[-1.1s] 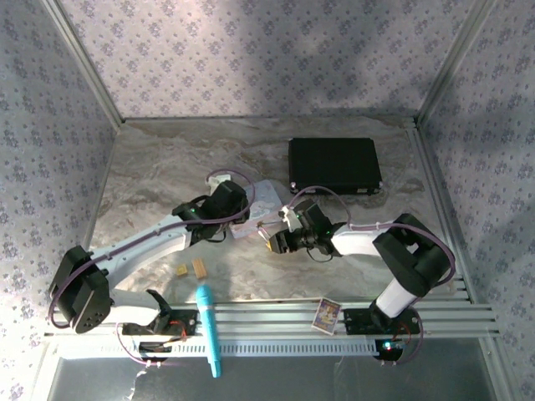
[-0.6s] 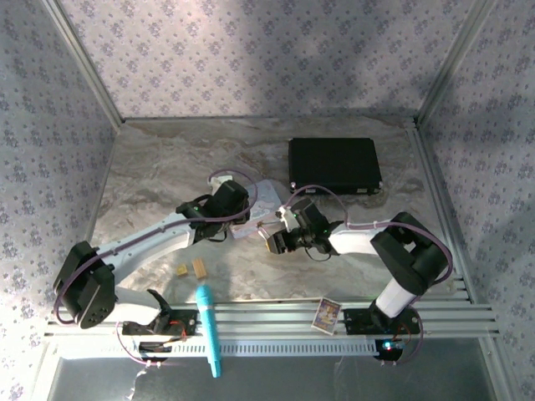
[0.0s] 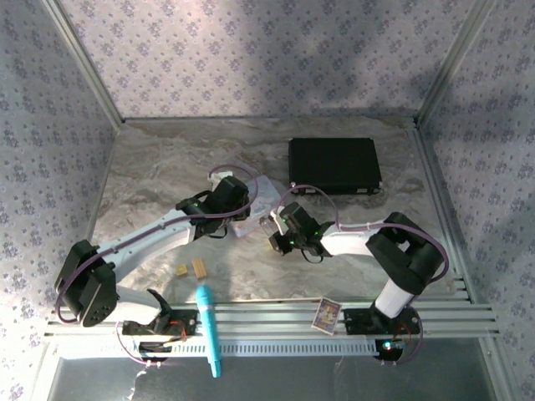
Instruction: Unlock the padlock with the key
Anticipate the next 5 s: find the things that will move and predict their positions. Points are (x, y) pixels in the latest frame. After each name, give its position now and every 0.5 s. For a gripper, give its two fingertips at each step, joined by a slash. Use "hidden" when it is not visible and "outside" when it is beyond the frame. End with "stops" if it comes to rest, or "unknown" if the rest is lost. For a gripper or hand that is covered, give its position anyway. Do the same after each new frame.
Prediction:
light blue tin box: (253, 206) (256, 208) (254, 204) (247, 200) (246, 202) (246, 202) (245, 203) (243, 205) stops
robot's left gripper: (224, 206)/(242, 204) (239, 192)/(257, 197) (235, 193)/(250, 199) (235, 196)/(248, 200) (236, 198)/(248, 201) (237, 198)/(249, 202) (238, 199)/(250, 203) (242, 201)/(252, 205) (245, 202)/(255, 206) stops
robot's right gripper: (273, 242)/(276, 240) (273, 240)/(275, 239) (264, 233)/(266, 233) (254, 228)/(256, 228) (254, 225)/(256, 226) (255, 227)/(259, 229) (261, 231)/(261, 232) (261, 225)/(261, 225) (264, 218)/(265, 218) (267, 219)/(267, 219) (271, 218)/(272, 218)

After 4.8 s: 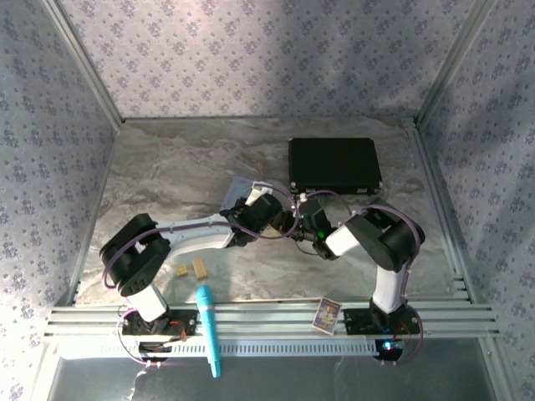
brass padlock: (273, 226) (276, 227) (281, 224) (283, 223) (303, 228) (311, 230) stops
light blue tin box: (245, 207) (248, 209) (249, 210) (249, 210) (257, 211) (256, 214) (244, 212) (236, 210) (233, 211) stops
robot's left gripper: (247, 204)/(256, 208) (248, 205)/(257, 208) (251, 205)/(260, 207) (245, 204)/(259, 208) (239, 204)/(267, 212) (238, 211)/(267, 216) (221, 210)/(250, 215) (202, 207)/(233, 214) (148, 200)/(181, 194) (129, 210)/(158, 201) (145, 197)/(173, 191)
robot's right gripper: (270, 219)/(271, 219) (271, 217)/(272, 218) (278, 209)/(279, 210) (282, 213)/(283, 214) (306, 230)/(308, 231) (306, 235)/(314, 237) (315, 239)/(324, 240) (314, 229)/(337, 231) (325, 194)/(354, 195) (362, 197)/(391, 200) (358, 194)/(386, 196)

